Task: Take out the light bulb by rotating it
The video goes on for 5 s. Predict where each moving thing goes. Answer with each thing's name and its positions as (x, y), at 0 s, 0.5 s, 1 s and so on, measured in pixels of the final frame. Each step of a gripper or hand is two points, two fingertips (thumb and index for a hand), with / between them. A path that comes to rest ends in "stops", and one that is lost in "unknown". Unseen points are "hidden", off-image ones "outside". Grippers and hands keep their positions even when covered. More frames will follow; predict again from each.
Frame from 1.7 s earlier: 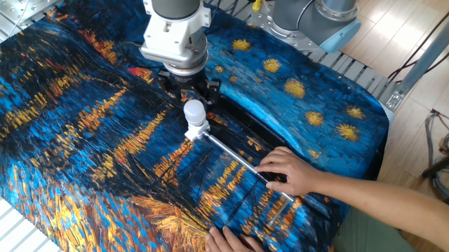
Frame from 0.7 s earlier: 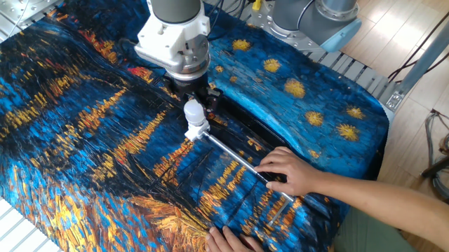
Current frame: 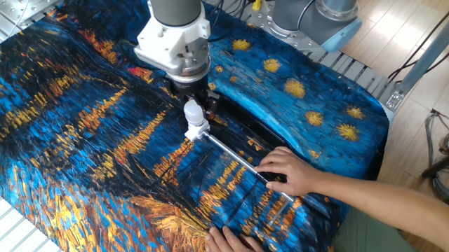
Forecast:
white light bulb: (194, 113) (194, 113) (194, 113) (195, 113) (194, 114) (190, 116) (189, 120) (191, 118) (193, 116) stops
gripper: (205, 116)/(191, 109) (201, 115)/(193, 111) (200, 114)/(196, 113) (196, 112)/(194, 112) (188, 114)/(186, 114) (183, 118)/(178, 120) (192, 111)/(166, 122) (198, 103)/(170, 111) (207, 106)/(183, 104) (207, 112)/(186, 106) (207, 116)/(190, 109)

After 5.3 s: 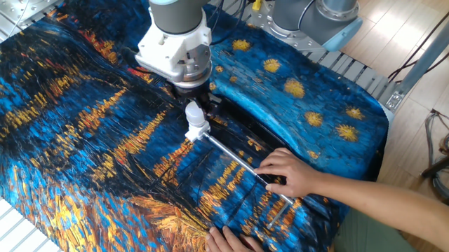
gripper: (206, 117)/(194, 111) (197, 114)/(194, 113) (197, 116)/(194, 115) (196, 114)/(193, 114) (191, 113)/(185, 115) (192, 114)/(174, 121) (200, 112)/(173, 123) (206, 110)/(178, 113) (210, 114)/(185, 110) (206, 116)/(188, 110) (201, 116)/(193, 112)

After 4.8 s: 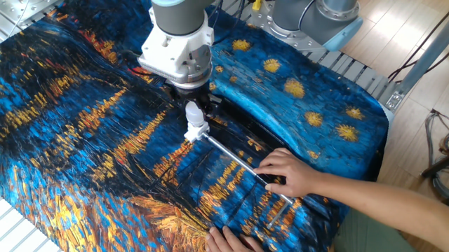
white light bulb: (194, 114) (194, 115) (193, 116) (190, 113) (186, 108) (182, 104) (177, 102) (175, 100) (177, 102) (181, 106) (180, 95)
hand on the right: (267, 187)/(255, 170) (267, 187)/(254, 171) (267, 187)/(254, 171) (267, 187)/(254, 172) (268, 188)/(255, 172) (269, 188)/(255, 172) (268, 186)/(257, 174) (267, 179)/(261, 174) stops
gripper: (204, 116)/(190, 111) (199, 116)/(192, 113) (193, 117)/(188, 116) (191, 115)/(188, 115) (190, 110)/(187, 110) (184, 103)/(183, 103) (179, 100)/(177, 100) (179, 99)/(174, 98) (187, 104)/(172, 98) (192, 106)/(171, 99) (193, 106)/(173, 98)

